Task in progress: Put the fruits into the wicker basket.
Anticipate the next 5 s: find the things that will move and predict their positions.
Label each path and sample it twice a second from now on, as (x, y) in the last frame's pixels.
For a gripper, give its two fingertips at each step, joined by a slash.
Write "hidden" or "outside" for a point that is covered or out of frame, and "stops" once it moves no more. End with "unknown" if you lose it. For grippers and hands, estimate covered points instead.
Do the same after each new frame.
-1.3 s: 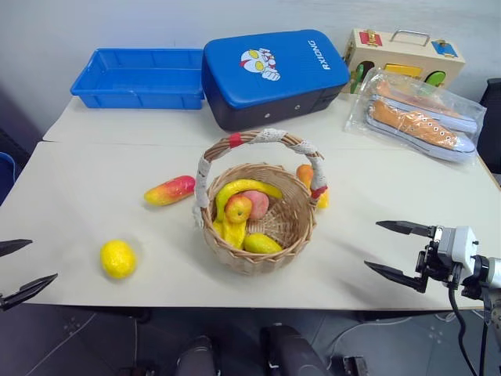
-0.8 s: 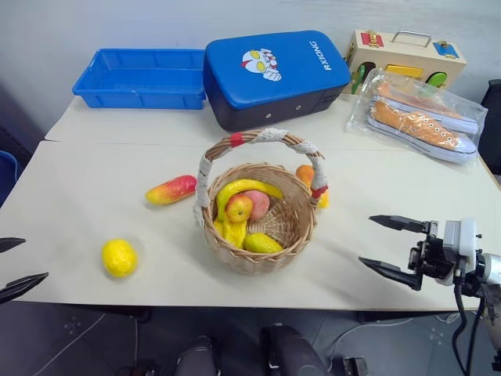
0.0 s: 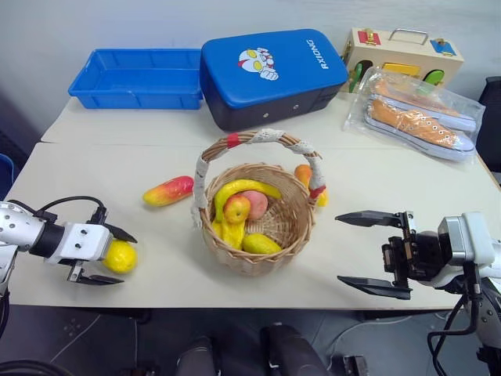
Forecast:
yellow lemon: (118, 256) (136, 242) (237, 227) (278, 213) (288, 211) (290, 214) (287, 214) (283, 214) (289, 214) (292, 214) (285, 213)
red and yellow mango: (168, 191) (175, 189) (177, 188) (176, 189) (179, 188) (181, 188) (172, 190) (156, 208) (233, 213) (260, 226) (256, 229)
orange papaya: (311, 186) (316, 187) (317, 187) (316, 187) (319, 187) (321, 188) (318, 188) (314, 187) (320, 188) (321, 189) (312, 186)
wicker basket: (258, 208) (264, 206) (265, 207) (264, 206) (266, 206) (269, 207) (265, 207) (261, 207) (267, 207) (268, 207) (260, 206)
left gripper: (138, 242)/(124, 281) (154, 225)/(147, 261) (251, 209)/(251, 246) (241, 203)/(242, 254) (108, 217)/(124, 255) (105, 195)/(121, 221) (157, 180)/(166, 202) (152, 199)/(161, 222) (229, 201)/(238, 232) (214, 208)/(218, 254) (144, 188)/(151, 232)
right gripper: (334, 219)/(337, 277) (333, 211)/(333, 272) (343, 207)/(337, 262) (346, 196)/(336, 249) (340, 199)/(329, 254) (342, 205)/(329, 259) (348, 206)/(331, 258) (350, 210)/(333, 259) (355, 208)/(339, 253) (397, 209)/(372, 240) (394, 183)/(369, 210)

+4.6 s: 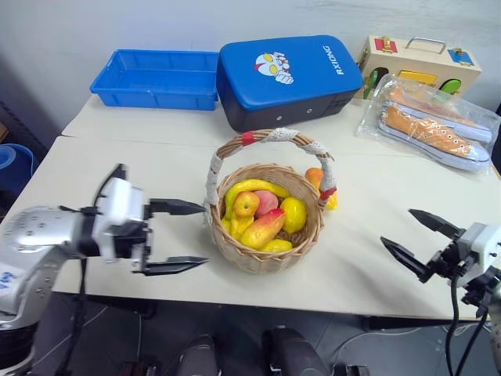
yellow lemon: (292, 215) (283, 212) (282, 211) (281, 210) (282, 211) hidden hidden hidden hidden hidden hidden
red and yellow mango: (263, 229) (254, 229) (252, 228) (252, 227) (253, 228) (257, 230) (262, 233) (256, 231) (269, 224) (327, 198) (380, 167)
orange papaya: (321, 189) (310, 186) (310, 179) (311, 180) (317, 210) (298, 214) (282, 211) (283, 213) (297, 209) (358, 195) (408, 177)
wicker basket: (268, 207) (258, 206) (256, 204) (256, 203) (257, 204) (262, 205) (265, 207) (259, 206) (275, 199) (345, 176) (404, 157)
left gripper: (207, 209)/(209, 259) (128, 183)/(136, 225) (146, 151)/(152, 191) (159, 142)/(163, 181) (168, 184)/(173, 225) (173, 208)/(179, 250) (171, 204)/(178, 246) (178, 201)/(184, 244) (183, 200)/(189, 243) (194, 185)/(198, 227) (211, 175)/(211, 215)
right gripper: (408, 210)/(380, 237) (391, 176)/(366, 203) (340, 173)/(328, 193) (311, 175)/(307, 192) (318, 199)/(313, 230) (307, 204)/(299, 240) (315, 194)/(310, 234) (319, 166)/(320, 200) (308, 176)/(308, 185) (385, 168)/(382, 175) (443, 159)/(434, 162)

